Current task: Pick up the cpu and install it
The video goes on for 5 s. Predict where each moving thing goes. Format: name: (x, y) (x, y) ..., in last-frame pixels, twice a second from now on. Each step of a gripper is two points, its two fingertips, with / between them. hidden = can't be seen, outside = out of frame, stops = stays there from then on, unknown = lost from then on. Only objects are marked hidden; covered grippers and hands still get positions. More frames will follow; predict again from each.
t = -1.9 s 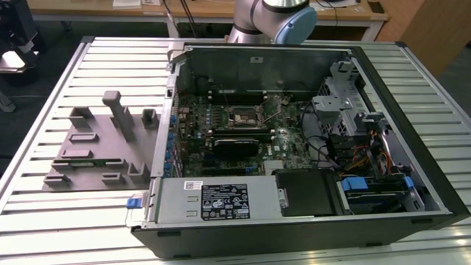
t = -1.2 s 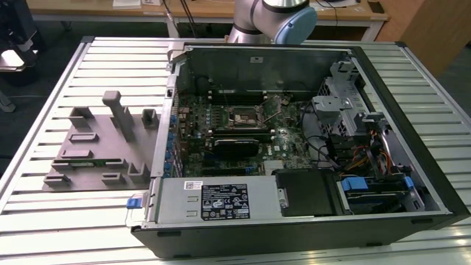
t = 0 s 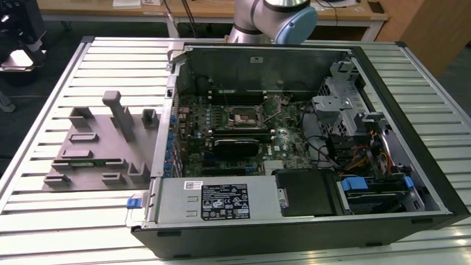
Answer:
silver CPU chip: (18, 60) (24, 60) (30, 60) (36, 60) (42, 60) (48, 60) (55, 60) (61, 60) (67, 60) (73, 60) (79, 60)
gripper: (41, 63)/(12, 63) (47, 63)/(18, 63) (53, 63)/(24, 63) (59, 63)/(30, 63) (65, 63)/(36, 63) (70, 63)/(42, 63) (76, 63)/(47, 63) (82, 63)/(53, 63) (87, 63)/(59, 63) (93, 63)/(64, 63) (99, 63)/(70, 63)

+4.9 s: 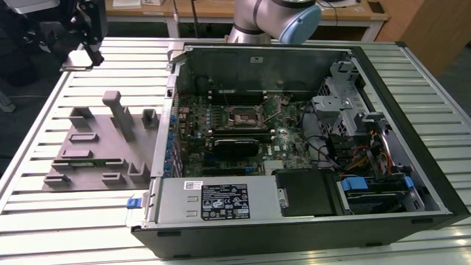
silver CPU chip: (78, 60) (85, 60) (91, 60) (98, 60) (105, 60) (113, 60) (121, 60) (130, 60) (139, 60) (148, 60) (157, 60)
gripper: (97, 63)/(69, 63) (103, 63)/(75, 63) (110, 63)/(82, 63) (117, 63)/(89, 63) (124, 63)/(96, 63) (131, 63)/(103, 63) (139, 63)/(111, 63) (148, 63)/(120, 63) (157, 63)/(129, 63) (165, 63)/(138, 63) (173, 63)/(146, 63)

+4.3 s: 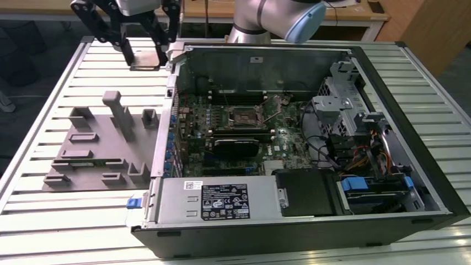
silver CPU chip: (145, 60) (154, 60) (162, 60) (171, 60) (179, 60) (188, 59) (198, 59) (207, 59) (216, 59) (225, 59) (234, 59)
gripper: (162, 63)/(134, 63) (170, 63)/(143, 63) (178, 63)/(150, 63) (186, 63)/(158, 63) (194, 63)/(167, 63) (203, 63)/(176, 63) (212, 63)/(185, 63) (222, 63)/(195, 63) (231, 63)/(204, 63) (239, 63)/(212, 63) (247, 63)/(220, 63)

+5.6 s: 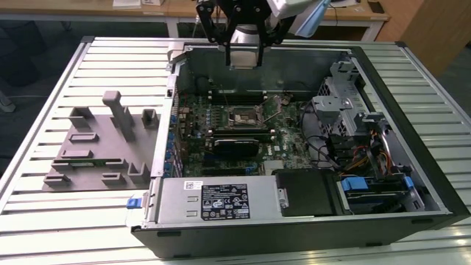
silver CPU chip: (244, 59) (246, 59) (247, 61) (247, 65) (247, 70) (247, 74) (247, 78) (247, 82) (247, 85) (247, 88) (247, 89)
gripper: (256, 64)/(229, 63) (260, 64)/(233, 63) (260, 64)/(234, 64) (260, 69)/(234, 69) (259, 74)/(233, 73) (258, 78)/(233, 77) (258, 82)/(234, 81) (258, 85)/(234, 85) (259, 88)/(235, 88) stops

